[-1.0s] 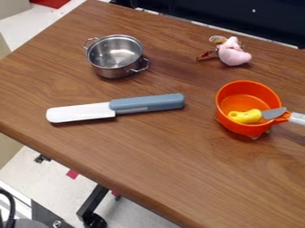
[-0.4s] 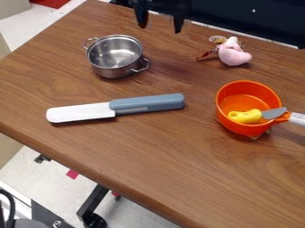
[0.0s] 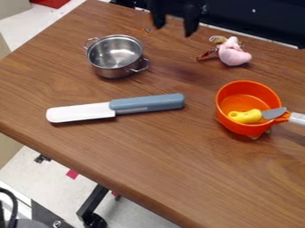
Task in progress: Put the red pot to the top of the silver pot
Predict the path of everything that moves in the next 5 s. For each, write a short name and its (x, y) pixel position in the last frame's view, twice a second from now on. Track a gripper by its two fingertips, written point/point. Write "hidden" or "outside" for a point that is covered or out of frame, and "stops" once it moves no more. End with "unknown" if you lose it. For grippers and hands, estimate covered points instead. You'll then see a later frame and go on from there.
red-orange pot with gray handle: (256, 109) (256, 109) (256, 109) (256, 109) (256, 111) (252, 111) (242, 99) (195, 46) (146, 20) (137, 30) (129, 39)
yellow-handled toy knife: (256, 115) (256, 115) (256, 115) (256, 115) (255, 116) (250, 116) (238, 102) (190, 48) (142, 23) (133, 32) (125, 41)
black robot gripper: (159, 28)/(188, 36) (204, 48)/(227, 63) (224, 60)/(245, 79) (227, 76)/(246, 96) (224, 90)/(237, 105) (221, 94)/(226, 100) (213, 81)/(217, 87) (166, 34)/(170, 39) (118, 14)/(122, 18) (111, 23)/(114, 28) (103, 32)/(107, 37)

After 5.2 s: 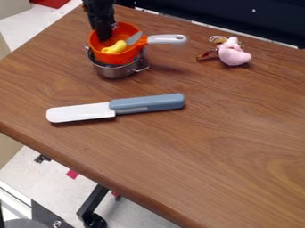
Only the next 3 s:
yellow-handled toy knife: (122, 44) (121, 49) (120, 54) stops
black robot gripper: (100, 36)/(104, 40) (97, 36)/(103, 41) (93, 36)/(103, 41) (89, 21)/(105, 29) (85, 5)/(106, 17) (104, 11)/(122, 27) (143, 15)/(162, 36)

